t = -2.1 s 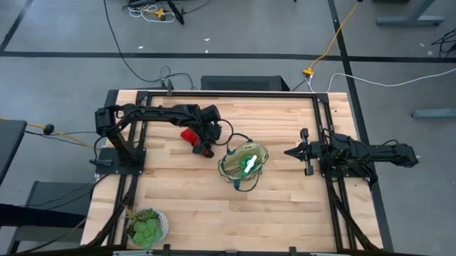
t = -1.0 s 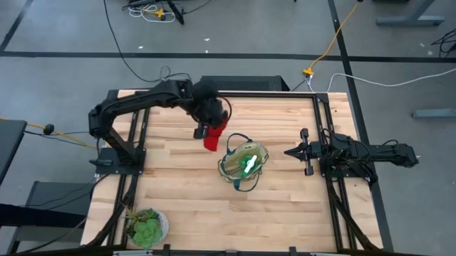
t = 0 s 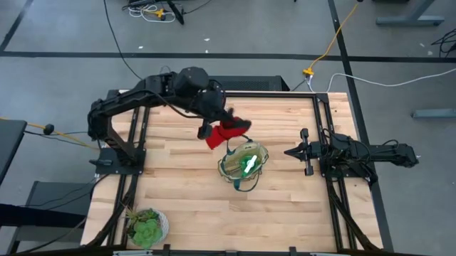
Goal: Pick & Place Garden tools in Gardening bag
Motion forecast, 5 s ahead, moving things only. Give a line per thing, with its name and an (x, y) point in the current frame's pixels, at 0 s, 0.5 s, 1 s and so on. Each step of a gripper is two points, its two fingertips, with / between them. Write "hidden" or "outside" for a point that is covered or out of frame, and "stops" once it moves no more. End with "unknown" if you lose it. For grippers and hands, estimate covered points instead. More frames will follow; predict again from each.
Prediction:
red and black glove: (228, 131) (234, 142) (240, 153) (245, 154) (251, 153) (259, 156) (261, 158) (258, 160) (256, 159) (248, 160) (247, 159)
robot's left gripper: (231, 120)/(231, 120) (237, 131)/(237, 131) (247, 142)/(247, 142) (250, 146)/(250, 146) (255, 143)/(255, 143) (265, 146)/(265, 146) (266, 146)/(266, 146) (263, 153)/(263, 153) (259, 152)/(259, 152) (252, 151)/(252, 152) (250, 148)/(250, 149)

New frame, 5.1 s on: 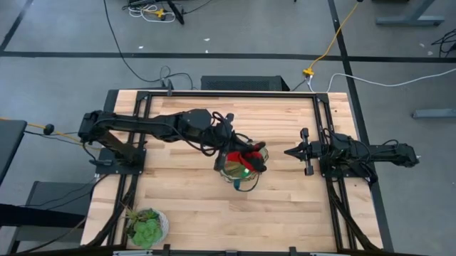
red and black glove: (247, 159) (243, 165) (245, 164) (249, 157) (252, 149) (252, 150) (251, 151) (249, 158) (250, 159) (251, 160) (251, 163)
robot's left gripper: (250, 149)/(250, 149) (247, 156)/(247, 156) (251, 152)/(251, 152) (252, 151)/(251, 151) (253, 135)/(254, 135) (252, 133)/(252, 134) (252, 139)/(252, 139) (251, 143)/(251, 143) (251, 149)/(251, 150) stops

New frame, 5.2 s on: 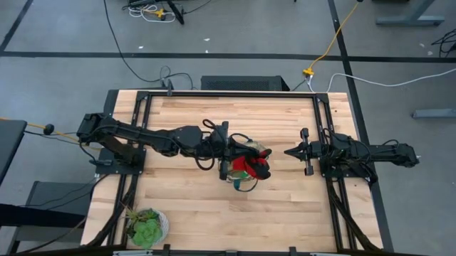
red and black glove: (252, 164) (246, 164) (240, 163) (237, 163) (235, 162) stops
robot's left gripper: (253, 150)/(253, 150) (253, 150)/(253, 150) (253, 146)/(253, 154) (253, 146)/(253, 155) (253, 146)/(253, 155) (249, 140)/(250, 143) (243, 138)/(243, 139) (226, 140)/(226, 141) (218, 140)/(218, 140) (204, 152)/(204, 152) (184, 164)/(184, 164)

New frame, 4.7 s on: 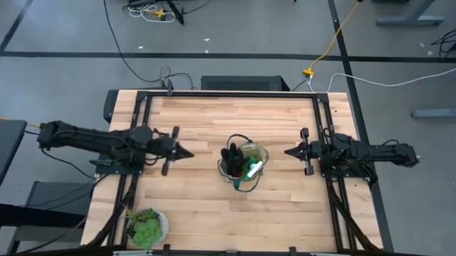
robot's left gripper: (195, 156)/(195, 156) (180, 163)/(180, 163) (177, 161)/(177, 161) stops

